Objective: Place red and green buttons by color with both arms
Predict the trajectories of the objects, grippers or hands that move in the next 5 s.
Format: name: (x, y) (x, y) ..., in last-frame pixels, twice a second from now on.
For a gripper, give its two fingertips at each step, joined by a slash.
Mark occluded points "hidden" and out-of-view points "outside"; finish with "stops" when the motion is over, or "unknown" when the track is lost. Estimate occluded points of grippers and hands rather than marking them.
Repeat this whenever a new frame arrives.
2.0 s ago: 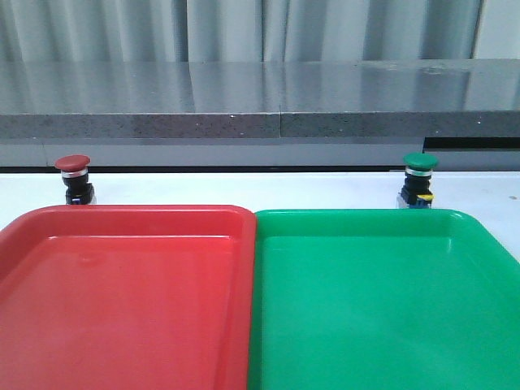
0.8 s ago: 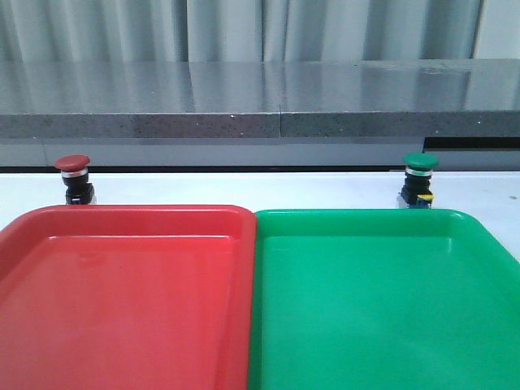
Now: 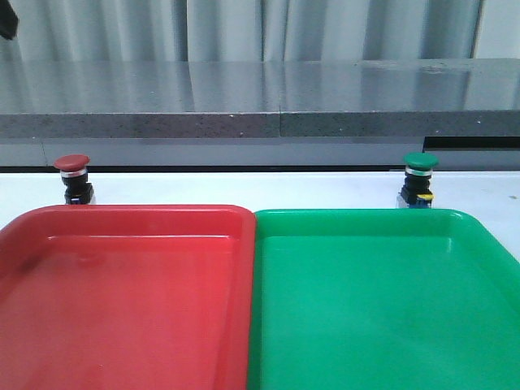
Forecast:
red push button: (77, 183) (77, 183) (77, 183) (77, 183) (83, 173) (106, 131) (128, 158) (110, 223) (111, 248) stops
robot's left gripper: outside/(4, 36) (10, 125)/(60, 119) (52, 171)/(97, 164) (65, 182)/(99, 176) (73, 176)/(96, 172) (93, 117)/(116, 113) (123, 145)/(150, 140) (108, 211)/(138, 207) (110, 235)/(142, 231) (101, 223)/(150, 214) (77, 80)/(102, 74)

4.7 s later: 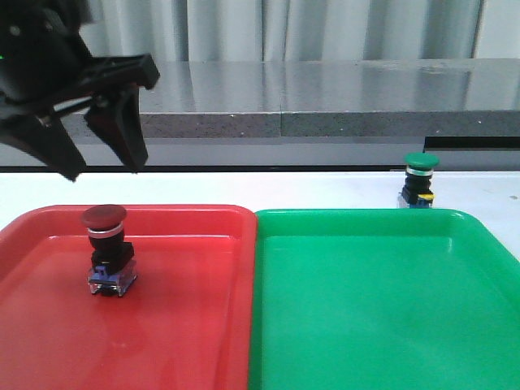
robot's left gripper: (90, 184)/(139, 175) (62, 10)/(64, 9) outside outside outside outside outside outside stops

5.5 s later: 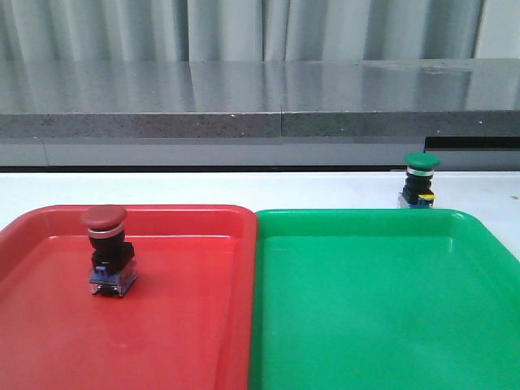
green push button: (418, 184) (418, 184) (418, 184) (418, 184) (419, 184) (417, 163) (395, 150) (352, 202) (340, 222) (339, 228) (339, 231)
robot's right gripper: outside (471, 53)/outside (414, 108)/(463, 111) (398, 170)/(445, 173) (403, 179)/(433, 181) (401, 156)/(431, 159) (377, 118)/(410, 121) (319, 189)/(356, 190) (316, 213)/(353, 214) (309, 213)/(362, 215) (313, 180)/(378, 182)

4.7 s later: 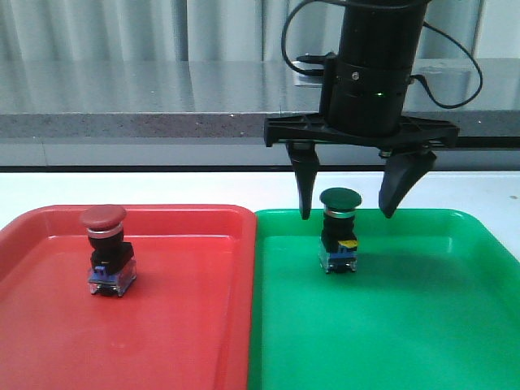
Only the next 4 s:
robot's right gripper: (308, 217)/(371, 218) (340, 121)/(396, 121) outside outside outside outside outside outside outside

